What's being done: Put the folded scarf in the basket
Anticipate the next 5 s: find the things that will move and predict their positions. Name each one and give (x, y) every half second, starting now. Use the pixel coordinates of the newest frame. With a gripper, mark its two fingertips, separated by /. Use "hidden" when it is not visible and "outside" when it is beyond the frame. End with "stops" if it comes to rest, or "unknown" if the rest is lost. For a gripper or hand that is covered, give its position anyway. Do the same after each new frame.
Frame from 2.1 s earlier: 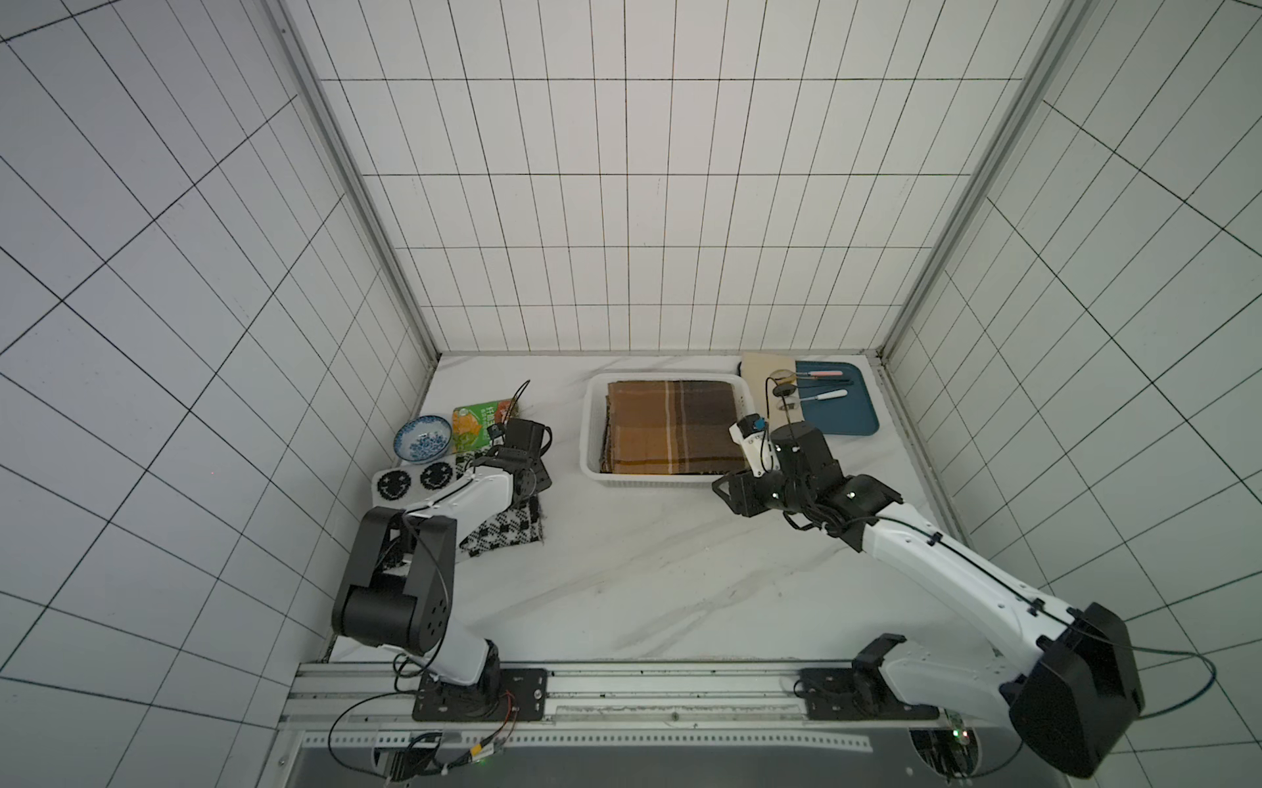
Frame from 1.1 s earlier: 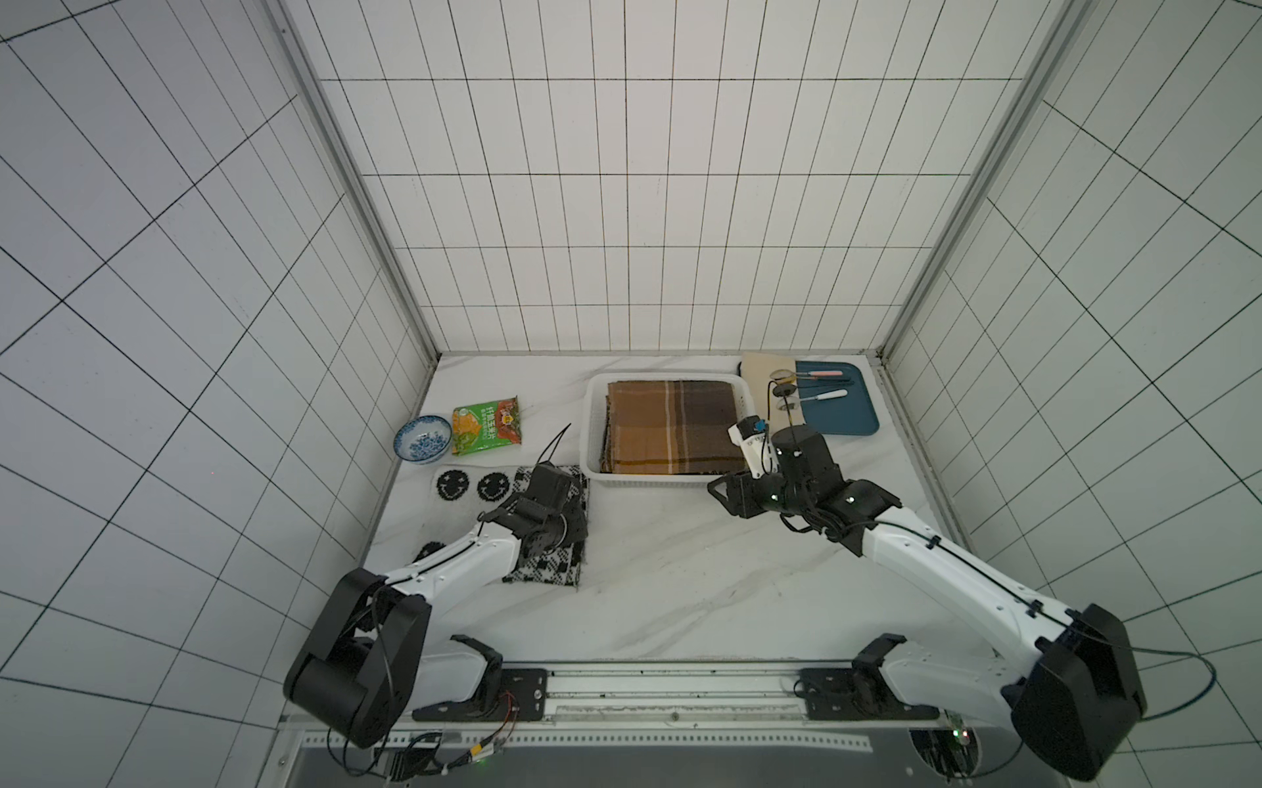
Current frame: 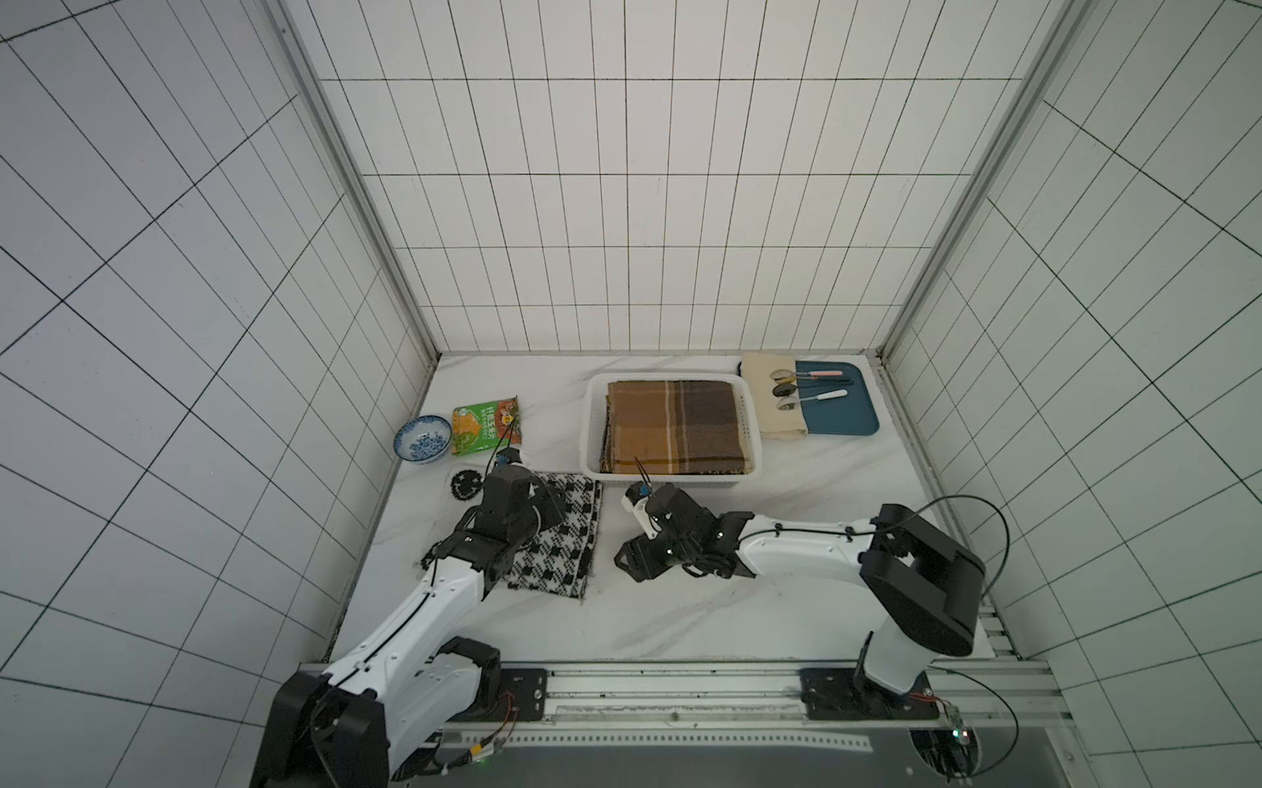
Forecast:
black and white patterned folded scarf: (517, 530) (516, 530) (517, 532) (538, 543) (597, 559) (639, 559) (645, 559) (654, 558) (668, 556) stops
robot's left gripper: (554, 499)/(564, 494) (556, 499)/(566, 494) (556, 497)/(566, 492) (556, 498)/(567, 493) (572, 514)/(584, 509) (579, 525)/(595, 519) (570, 525)/(589, 519) (571, 526)/(590, 520) (573, 537)/(597, 529) (604, 539)/(608, 537) (610, 527)/(613, 527)
robot's right gripper: (615, 562)/(640, 547) (581, 551)/(606, 538) (582, 548)/(589, 544) (607, 564)/(610, 563) (679, 569)/(682, 568) (725, 567)/(732, 566) (715, 560)/(740, 556) (704, 558)/(710, 557) (730, 553)/(734, 554) stops

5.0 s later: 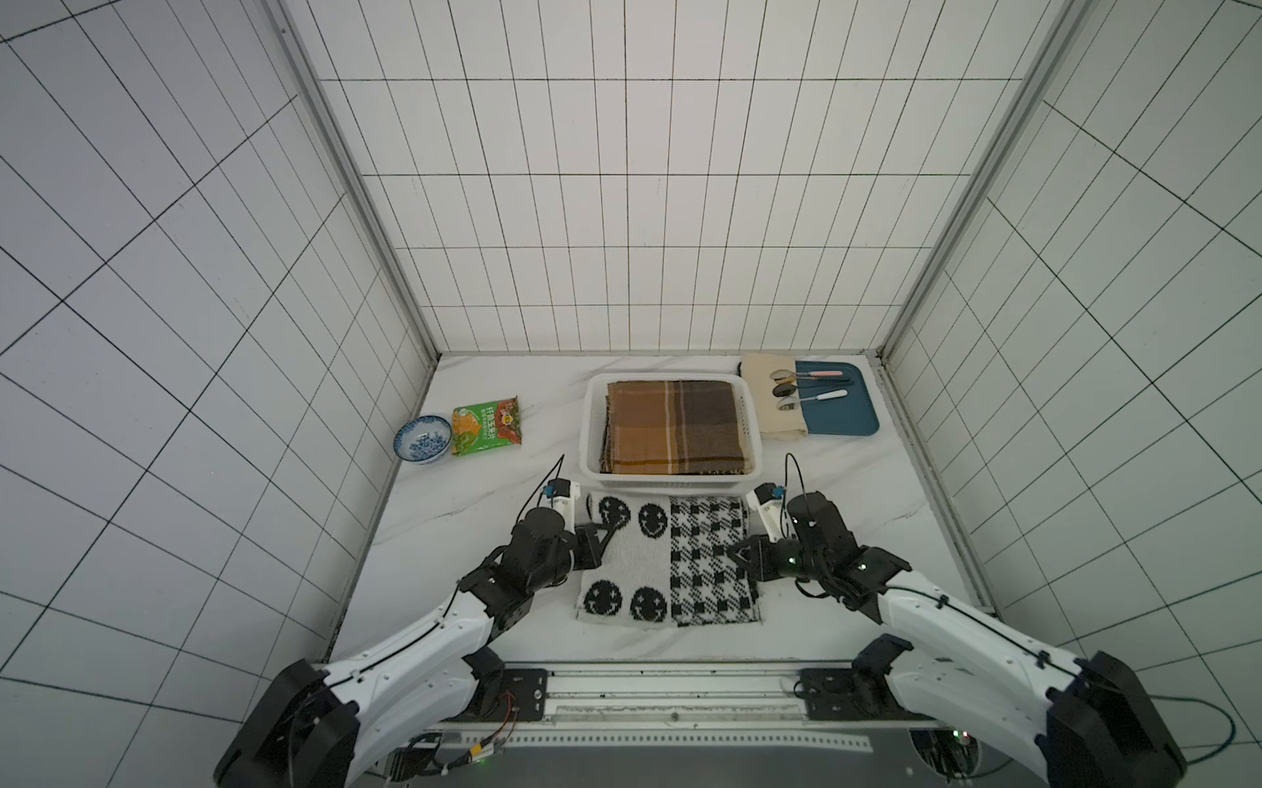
black and white patterned folded scarf: (668, 561) (676, 510) (682, 416) (678, 418) stops
robot's left gripper: (610, 529)/(612, 529) (613, 478)/(615, 478) (617, 390)/(620, 390) (613, 396)/(616, 396) (606, 393)/(608, 392) (604, 376)/(606, 375) (599, 398)/(608, 394) (562, 390)/(591, 380) (510, 446)/(558, 443) (479, 446)/(526, 440) (478, 448)/(523, 440)
robot's right gripper: (728, 552)/(732, 551) (741, 505)/(745, 504) (746, 404)/(750, 405) (739, 417)/(743, 418) (736, 414)/(740, 415) (734, 413)/(738, 414) (730, 415)/(745, 418) (750, 418)/(779, 422) (781, 479)/(830, 468) (818, 454)/(869, 457) (825, 455)/(874, 462)

